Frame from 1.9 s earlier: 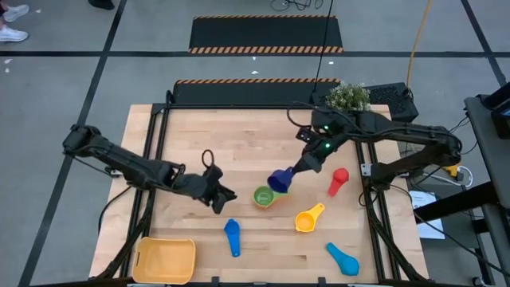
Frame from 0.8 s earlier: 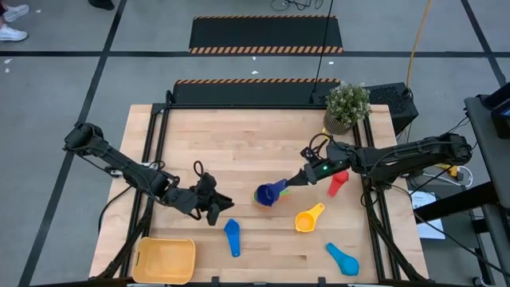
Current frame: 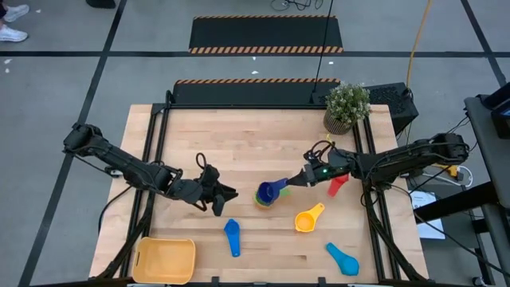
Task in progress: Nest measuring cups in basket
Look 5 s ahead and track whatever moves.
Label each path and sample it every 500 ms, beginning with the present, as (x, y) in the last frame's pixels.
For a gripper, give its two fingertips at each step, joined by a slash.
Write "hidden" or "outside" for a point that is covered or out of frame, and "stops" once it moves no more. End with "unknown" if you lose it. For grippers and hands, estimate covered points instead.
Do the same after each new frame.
robot's right gripper: (285, 183)/(285, 183) (280, 184)/(280, 184) (280, 185)/(280, 185) (280, 185)/(281, 186) (283, 190)/(285, 191) (288, 190)/(294, 190) (292, 186)/(296, 185) (307, 190)/(310, 188) (322, 206)/(322, 201) (327, 213)/(325, 207) (319, 217)/(317, 211)

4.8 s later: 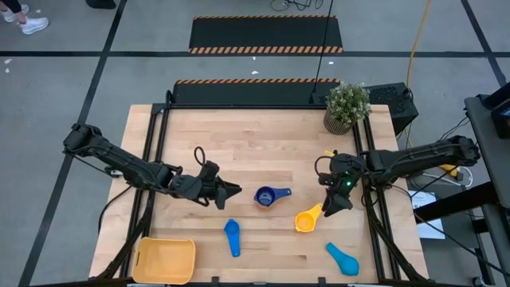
yellow measuring cup: (308, 218) (308, 218) (308, 218) (308, 218) (308, 218) (308, 218) (308, 218) (307, 212) (305, 204) (300, 206) (298, 207)
robot's right gripper: (324, 217)/(322, 211) (305, 213)/(305, 208) (312, 221)/(309, 215) (315, 214)/(311, 208) (312, 211)/(308, 205) (317, 213)/(312, 207) (317, 213)/(313, 208) (319, 217)/(319, 216) (316, 214)/(316, 214) (307, 219)/(307, 219) (306, 222)/(306, 222)

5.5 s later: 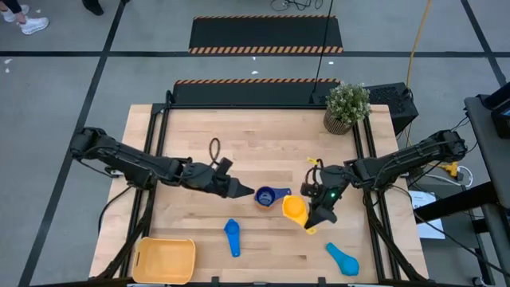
yellow measuring cup: (296, 211) (302, 219) stops
robot's left gripper: (252, 191)/(256, 192) (274, 200)/(279, 202) (285, 201)/(288, 203) (285, 205)/(287, 208) (284, 205)/(286, 208) (284, 205)/(286, 206) (284, 205)/(287, 206) (284, 204)/(287, 205) (288, 207)/(291, 209) stops
robot's right gripper: (305, 228)/(305, 228) (312, 235)/(312, 235) stops

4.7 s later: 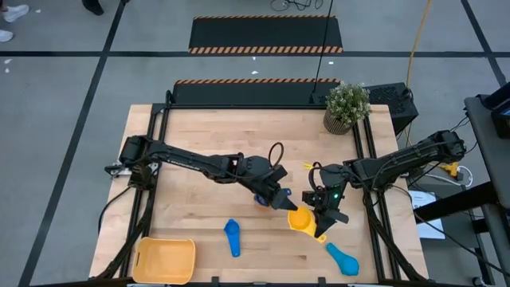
yellow measuring cup: (304, 222) (304, 222) (305, 224) (304, 223) (294, 213) (279, 195) (276, 186) (276, 182) stops
robot's left gripper: (293, 207)/(296, 210) (290, 210)/(292, 213) (290, 214)/(291, 216) (290, 216)/(290, 217) (280, 205)/(280, 205) (262, 191)/(262, 191) (258, 187)/(258, 187) (257, 183)/(257, 184) stops
robot's right gripper: (315, 236)/(315, 236) (315, 236)/(315, 236) (316, 237)/(316, 237) (314, 236)/(313, 235) (313, 227)/(309, 221) (316, 213)/(313, 206) (301, 202)/(299, 197) (294, 188)/(292, 183) (298, 176)/(292, 172) (299, 180)/(296, 177) (299, 179)/(299, 179)

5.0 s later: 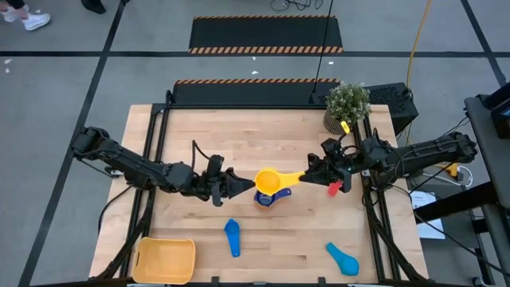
yellow measuring cup: (275, 180) (273, 186) (267, 192) (262, 201) (266, 194) (268, 190) (267, 192) stops
robot's left gripper: (256, 183)/(256, 184) (249, 178)/(249, 182) (239, 169)/(240, 172) (239, 164)/(240, 167) stops
robot's right gripper: (299, 179)/(299, 179) (296, 182)/(296, 182) (287, 187)/(287, 187) (277, 196)/(277, 196) (281, 188)/(281, 188) (281, 184)/(281, 184) (279, 187)/(279, 187) (280, 188)/(280, 188) (283, 191)/(285, 191) (287, 193)/(291, 192) (287, 191)/(291, 189)

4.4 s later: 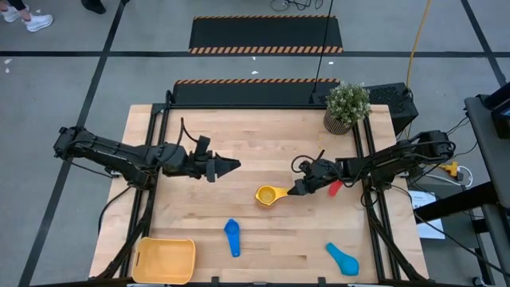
teal measuring cup: (344, 261) (344, 261) (344, 261) (344, 261) (344, 261) (344, 261) (344, 261) (344, 261) (344, 261) (343, 263) (331, 260)
robot's left gripper: (240, 162)/(241, 164) (240, 162)/(241, 164) (240, 163)/(241, 165) (245, 170)/(247, 172) (249, 177)/(251, 178) stops
robot's right gripper: (287, 193)/(291, 192) (287, 191)/(291, 189) (299, 198)/(302, 197) (325, 223)/(329, 219) (343, 245)/(341, 236) (343, 255)/(337, 246) (335, 255)/(328, 245) (333, 252)/(325, 243) (334, 252)/(328, 246) (331, 249)/(331, 249) (325, 246)/(325, 246)

